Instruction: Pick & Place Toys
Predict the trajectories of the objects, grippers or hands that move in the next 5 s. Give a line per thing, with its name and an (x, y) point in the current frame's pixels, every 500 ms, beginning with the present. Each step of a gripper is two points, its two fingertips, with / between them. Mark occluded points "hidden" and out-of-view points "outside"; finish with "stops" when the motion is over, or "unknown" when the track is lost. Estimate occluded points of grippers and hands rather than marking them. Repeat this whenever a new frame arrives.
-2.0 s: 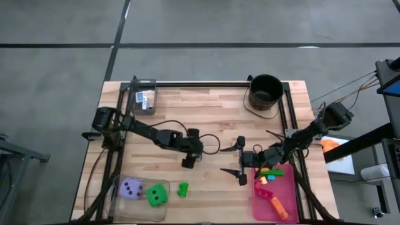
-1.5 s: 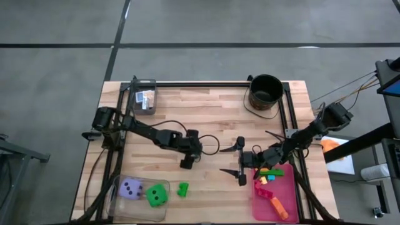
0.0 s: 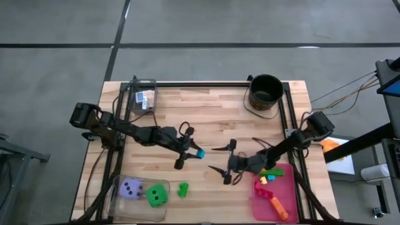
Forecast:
small blue toy brick: (201, 153) (200, 157) (198, 158) (198, 158) (198, 159) (200, 162) (197, 175) (205, 179) (228, 177) (252, 179) (260, 181)
robot's left gripper: (203, 152)/(201, 157) (202, 156)/(200, 161) (200, 156)/(199, 162) (200, 157)/(199, 162) (200, 157)/(198, 162) (203, 156)/(196, 169) (189, 141)/(186, 155) (184, 138)/(181, 152) stops
robot's right gripper: (209, 165)/(212, 150) (201, 165)/(204, 151) (198, 165)/(200, 152) (198, 161)/(199, 156) (198, 161)/(199, 158) (200, 164)/(200, 161) (197, 176)/(197, 173) (200, 182)/(200, 178) (233, 176)/(232, 172) (253, 181)/(251, 179) (264, 185)/(265, 182)

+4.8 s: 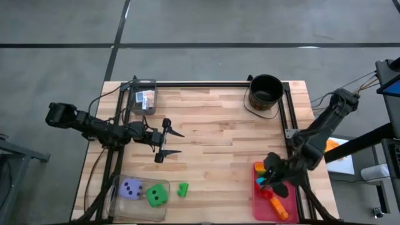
small blue toy brick: (260, 181) hidden hidden hidden hidden (269, 187) stops
robot's left gripper: (185, 137)/(182, 152) (185, 137)/(182, 152) (185, 137)/(182, 152) (185, 138)/(182, 152) (185, 140)/(182, 154) (183, 156)/(177, 169) (186, 165)/(179, 176) (183, 168)/(183, 169) (181, 179)/(181, 179) (181, 184)/(181, 184) (183, 182)/(183, 182)
robot's right gripper: (261, 183)/(261, 181) (265, 187)/(266, 183) (260, 183)/(264, 173) (225, 187)/(227, 174) (209, 184)/(206, 171) (212, 176)/(210, 164) (212, 176)/(210, 164) (211, 175)/(210, 166) (211, 172)/(210, 169) (211, 164)/(211, 164) (212, 168)/(212, 168)

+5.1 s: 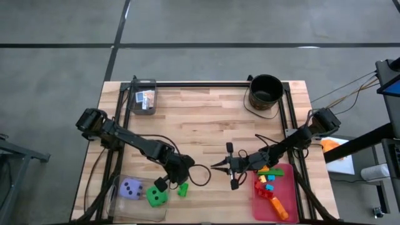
green toy brick: (182, 189) (182, 189) (182, 189) (187, 185) (191, 180) (191, 180) (191, 180) (191, 180) (191, 180) (191, 180) hidden
clear plastic tray: (138, 198) (138, 198) (139, 198) (144, 189) (149, 180) stops
purple die: (131, 188) (131, 188) (131, 187) (138, 178) (146, 169) stops
green die: (157, 195) (157, 195) (157, 195) (162, 188) (167, 181) stops
robot's left gripper: (182, 183)/(182, 183) (183, 186)/(183, 186) (183, 188)/(183, 188) (193, 176)/(193, 176) (198, 173)/(198, 173) (204, 173)/(204, 173) (198, 161)/(198, 161) (179, 138)/(178, 146) (172, 128)/(173, 142) stops
robot's right gripper: (211, 168)/(211, 168) (212, 162)/(212, 161) (213, 161)/(213, 161) (214, 160)/(214, 160) (214, 160)/(214, 160) (214, 164)/(214, 163) (212, 170)/(212, 170) (205, 170)/(205, 157) (200, 182)/(196, 167) (199, 186)/(192, 173) (197, 184)/(189, 172)

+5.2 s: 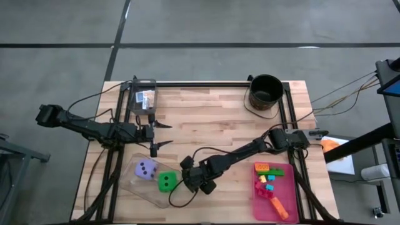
robot's right gripper: (196, 184)/(186, 173) (198, 186)/(189, 175) (201, 183)/(198, 179) (205, 180)/(205, 180) (206, 183)/(206, 182) (200, 198)/(198, 183) (195, 199)/(196, 183) (197, 199)/(199, 183) (200, 195)/(201, 188) (196, 209)/(194, 202) outside

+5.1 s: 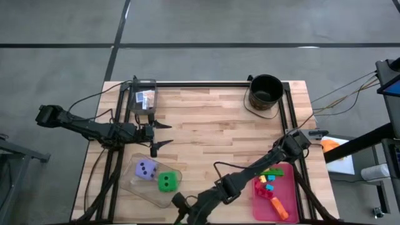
green toy brick: hidden (184, 214) (205, 190) (207, 189) (209, 189) (232, 181) (257, 174) (258, 182) (260, 187) (264, 189) (269, 187)
robot's left gripper: (172, 127)/(173, 140) (172, 128)/(173, 141) (169, 133)/(167, 146) (160, 129)/(159, 143) (159, 129)/(158, 141) stops
robot's right gripper: outside (184, 220)/(180, 214) (205, 195)/(202, 188) (206, 195)/(203, 188) (208, 194)/(205, 187) (234, 180)/(232, 174) (257, 180)/(253, 175) (255, 189)/(252, 182) (262, 199)/(262, 193) (266, 195)/(268, 189) (261, 196)/(268, 183)

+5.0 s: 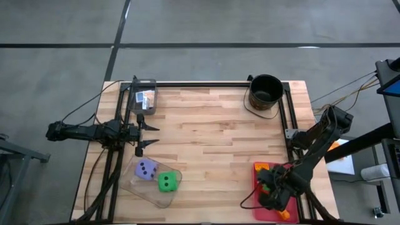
robot's left gripper: (160, 130)/(159, 140) (160, 130)/(159, 140) (160, 130)/(159, 140) (160, 130)/(159, 140) (160, 130)/(160, 140) (160, 130)/(160, 140) (159, 128)/(160, 138) (160, 130)/(159, 139) (159, 122)/(160, 130) stops
robot's right gripper: (261, 196)/(268, 183) (236, 179)/(242, 162) (225, 173)/(233, 156) (212, 192)/(204, 173) (237, 155)/(235, 137) (249, 146)/(249, 130) (252, 140)/(254, 125) (253, 137)/(255, 122) (253, 137)/(255, 123) stops

